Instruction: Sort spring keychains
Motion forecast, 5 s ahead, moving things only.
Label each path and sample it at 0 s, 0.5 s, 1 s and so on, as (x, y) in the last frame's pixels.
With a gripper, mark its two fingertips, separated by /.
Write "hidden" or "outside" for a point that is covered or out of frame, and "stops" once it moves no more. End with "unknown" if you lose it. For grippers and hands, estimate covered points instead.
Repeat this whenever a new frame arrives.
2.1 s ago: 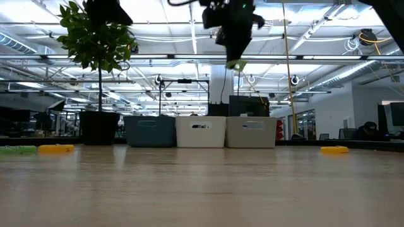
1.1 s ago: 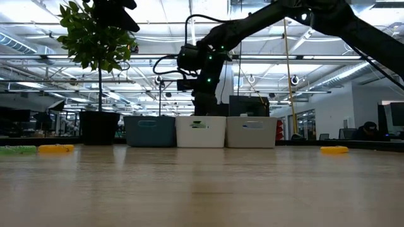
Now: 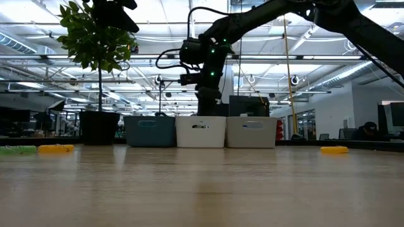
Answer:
orange spring keychain: (334, 149) (334, 149) (334, 149) (334, 149) (334, 149) (334, 149) (308, 132) (282, 115) hidden hidden hidden
robot's left gripper: (138, 30)/(135, 7) (137, 30)/(134, 7) (136, 32)/(132, 9) (136, 32)/(132, 9) (136, 31)/(133, 9) (136, 32)/(132, 9) (136, 32)/(132, 9) (136, 31)/(132, 9) (139, 29)/(131, 10) (157, 2)/outside outside
robot's right gripper: (201, 119)/(200, 116) (223, 71)/(222, 71) (274, 33)/(270, 39) (332, 99)/(323, 98) (347, 133)/(333, 130) (353, 151)/(339, 147) (347, 155)/(340, 154) (321, 133)/(320, 133) (224, 68)/(224, 68) outside outside

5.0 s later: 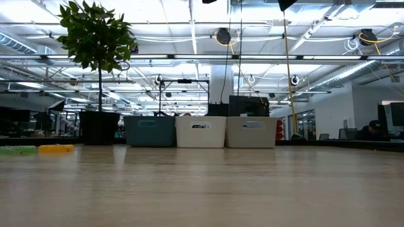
orange spring keychain: hidden hidden hidden hidden (167, 49) (160, 89) hidden hidden hidden hidden hidden
robot's left gripper: outside outside outside (183, 6)/(184, 6) (165, 48)/(166, 48) (161, 93)/(163, 93) (156, 126)/(157, 126) (156, 114)/(167, 113) (170, 97)/(180, 90) (181, 66)/(181, 52) (178, 24)/(170, 2)
robot's right gripper: outside outside outside (218, 2)/(215, 9) outside outside/(241, 1) (244, 15)/(240, 16) (244, 16)/(240, 18) (250, 26)/(246, 29) (277, 53)/(270, 57) (362, 71)/(342, 79)

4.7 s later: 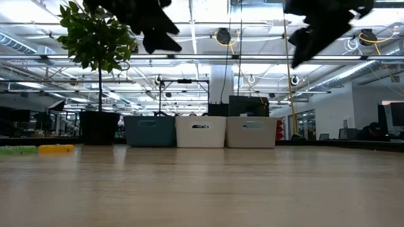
orange spring keychain: hidden hidden hidden hidden hidden hidden (360, 124) (265, 84) (220, 60) (185, 38) (176, 30)
robot's left gripper: (180, 48)/(176, 30) (177, 18)/outside (176, 16)/outside (176, 16)/outside (175, 17)/outside (175, 18)/outside (174, 22)/outside (178, 23)/(174, 0) (180, 27)/outside (171, 47)/(180, 23) (172, 42)/(180, 18)
robot's right gripper: (304, 60)/(292, 67) (383, 69)/(365, 79) (395, 75)/(396, 82) outside outside outside (370, 128)/(370, 128) (254, 74)/(254, 74) (211, 58)/(211, 58) (178, 33)/(178, 33) (171, 24)/(171, 24)

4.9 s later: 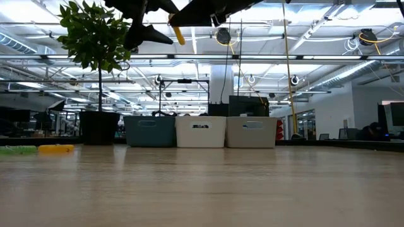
orange spring keychain: (177, 30) (174, 32) (176, 35) (179, 30) (170, 12) (163, 5) (165, 13) (155, 46) (149, 85) (151, 120) hidden
robot's left gripper: (172, 43)/(181, 18) (174, 35)/(176, 29) (175, 32)/(176, 30) (165, 22)/(164, 21) (169, 6)/outside (169, 2)/outside (166, 10)/(165, 9) (162, 50)/(162, 50) (153, 85)/(154, 85) (158, 115)/(159, 115) (157, 120)/(163, 119)
robot's right gripper: (171, 24)/(171, 24) (171, 23)/(171, 23) (174, 31)/(174, 31) (179, 24)/(179, 24) outside outside (173, 1)/(172, 5) (228, 23)/(231, 26) (237, 16)/(242, 19) (244, 25)/(248, 26) (244, 25)/(248, 27)

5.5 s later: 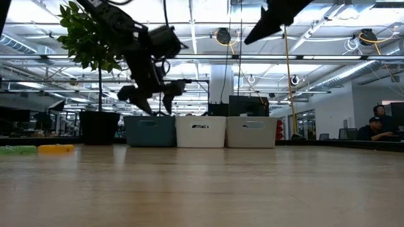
robot's left gripper: (154, 115)/(172, 113) (159, 68)/(170, 62) (149, 38)/(149, 20) (126, 29)/outside (117, 26)/outside (116, 27)/outside (101, 69)/(109, 46) (65, 97)/(81, 90) (38, 112)/(59, 115) (7, 134)/(32, 141) (14, 157)/(34, 159)
robot's right gripper: (245, 43)/(247, 41) (241, 48)/(243, 46) (242, 48)/(243, 50) (260, 69)/(260, 69) (293, 59)/(293, 59) (302, 58)/(302, 58) (310, 57)/(310, 57) (311, 62)/(311, 62) stops

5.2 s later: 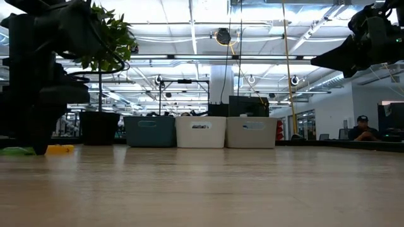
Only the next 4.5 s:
green spring keychain: (20, 151) (87, 134) (170, 95) (198, 95) (201, 101) hidden hidden hidden hidden hidden
robot's left gripper: (21, 158)/(31, 159) (96, 123)/(97, 122) (174, 85)/(174, 85) (204, 88)/(204, 88) (201, 94)/(201, 94) (205, 107)/(207, 107) (202, 107)/(207, 106) (175, 101)/(181, 102) (125, 90)/(134, 87) (67, 78)/(80, 69)

